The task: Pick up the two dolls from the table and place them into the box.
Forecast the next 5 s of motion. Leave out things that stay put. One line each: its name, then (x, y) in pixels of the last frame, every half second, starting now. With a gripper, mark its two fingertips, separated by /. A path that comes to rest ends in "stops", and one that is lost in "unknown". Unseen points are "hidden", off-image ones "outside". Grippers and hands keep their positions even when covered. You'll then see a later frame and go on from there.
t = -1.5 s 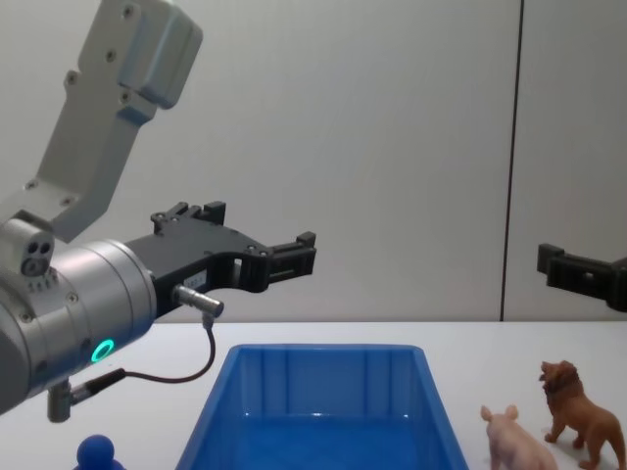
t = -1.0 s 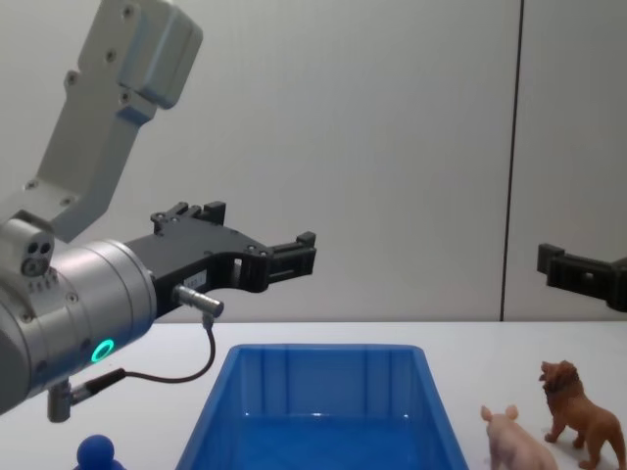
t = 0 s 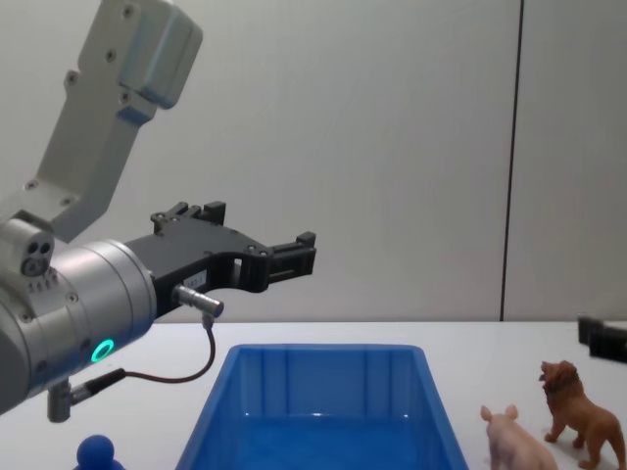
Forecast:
brown toy lion: (583, 414) (583, 414) (583, 414) (581, 411) (567, 385) (527, 313) (441, 276) (363, 334) (338, 423) (331, 429) (331, 429)
right gripper: (586, 331)/(625, 317) (573, 374)/(625, 361) (559, 416)/(625, 405) (556, 436)/(621, 425) (555, 414)/(592, 407) (514, 342)/(551, 335) (426, 304)/(468, 297) (344, 326)/(403, 317) (339, 335)/(404, 323) (404, 344)/(480, 327) (459, 388)/(538, 371)

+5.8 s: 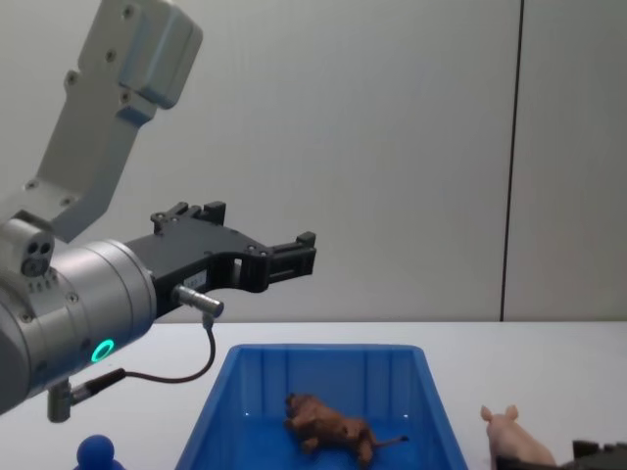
brown toy lion: (331, 429) (331, 429) (331, 429) (331, 429) (331, 429) (305, 432) (288, 435) stops
pink toy pig: (520, 453) (515, 403) (509, 353) (504, 304) (429, 306) (394, 414) (395, 468) stops
left gripper: (217, 214)/(308, 247) (217, 214)/(308, 247) (217, 214)/(308, 247) (217, 214)/(308, 247) (217, 214)/(308, 247) (217, 214)/(308, 247) (217, 214)/(308, 247) (196, 219)/(287, 253) (134, 250)/(226, 284) (73, 304)/(166, 335) (60, 372)/(149, 399)
right gripper: (502, 468)/(580, 453) (499, 423)/(566, 410) (496, 376)/(551, 366) (494, 330)/(537, 322) (418, 306)/(461, 301) (369, 318)/(427, 312) (401, 335)/(474, 324) (450, 351)/(526, 335) (470, 357)/(547, 339) (478, 359)/(554, 340) (479, 359)/(555, 340)

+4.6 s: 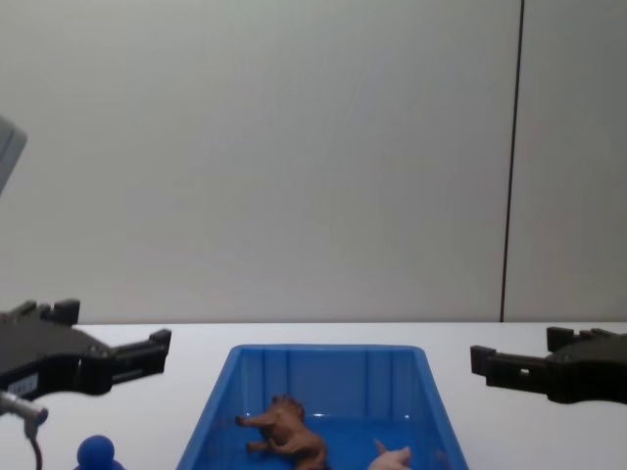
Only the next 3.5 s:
blue toy figure: (98, 465) (98, 465) (98, 464) (99, 454) (101, 443) (168, 355) (252, 348) (324, 459)
left gripper: (70, 312)/(162, 343) (59, 378)/(148, 405) (58, 419)/(140, 445) (68, 430)/(136, 451) (79, 442)/(132, 456) (148, 355)/(198, 368) (225, 279)/(283, 297) (282, 253)/(356, 281)

